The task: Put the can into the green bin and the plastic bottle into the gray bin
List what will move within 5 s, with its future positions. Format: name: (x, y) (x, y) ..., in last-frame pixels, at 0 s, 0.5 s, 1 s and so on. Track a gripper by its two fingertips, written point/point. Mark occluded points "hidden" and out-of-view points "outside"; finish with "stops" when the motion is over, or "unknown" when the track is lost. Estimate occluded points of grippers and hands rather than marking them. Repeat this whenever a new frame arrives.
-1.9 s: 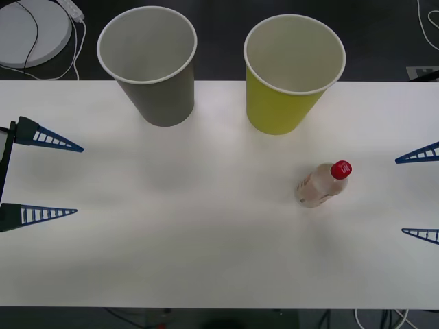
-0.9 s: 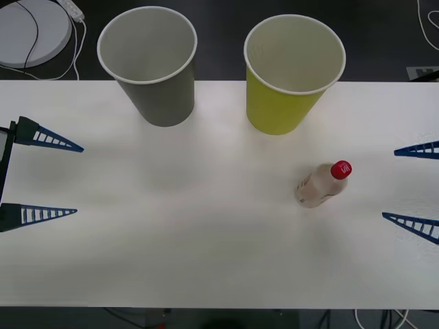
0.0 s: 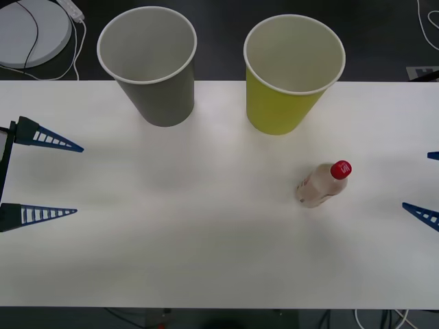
robot's right gripper: (405, 204)/(428, 157) (405, 207)/(429, 165) (393, 212)/(417, 171) (374, 215)/(394, 176) (355, 215)/(374, 176) (337, 214)/(355, 174) (324, 208)/(342, 169) (311, 203)/(329, 165) (304, 202)/(322, 163) (304, 202)/(321, 164) (309, 188)/(314, 177)

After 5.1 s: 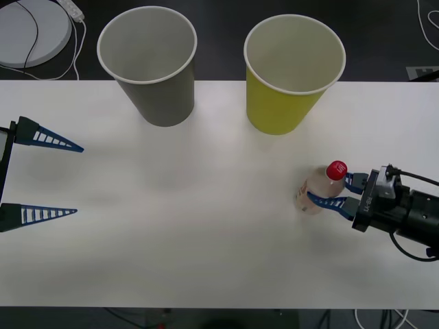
clear plastic bottle with red cap: (320, 188) (328, 186) (344, 183) (354, 179) (354, 170) (349, 164) (341, 156) (336, 144) (341, 123) (332, 96) (323, 69)
robot's right gripper: (310, 187)/(313, 178) (316, 186)/(319, 177) (333, 183)/(337, 174) (343, 176)/(347, 167) (340, 168)/(345, 158) (333, 163)/(338, 153) (323, 155)/(329, 145) (313, 147)/(318, 135) (321, 126)/(327, 114) (309, 97)/(314, 86) (305, 65)/(310, 54)

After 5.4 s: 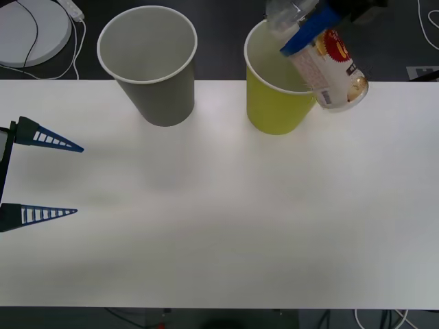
clear plastic bottle with red cap: (316, 47) (283, 28) (245, 11) (218, 4) (199, 2) (180, 2) (159, 1) (150, 0) (148, 0) (153, 33) (163, 81)
robot's right gripper: (288, 44)/(293, 34) (255, 20)/(262, 11) (217, 2)/outside outside outside outside outside outside outside outside outside

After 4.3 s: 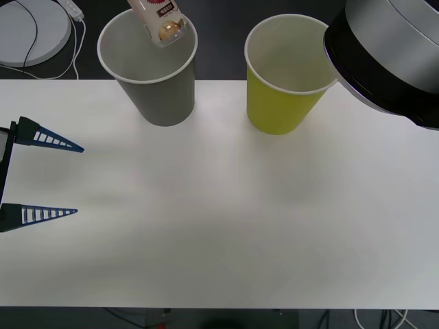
clear plastic bottle with red cap: (147, 0) (160, 70) (164, 74) (165, 65) (164, 75) stops
robot's right gripper: outside outside outside outside outside (170, 17)/outside (208, 43)/(234, 4) (238, 73)/(258, 28) (271, 109)/(287, 59) (302, 147)/(314, 95) (336, 186)/(340, 128)

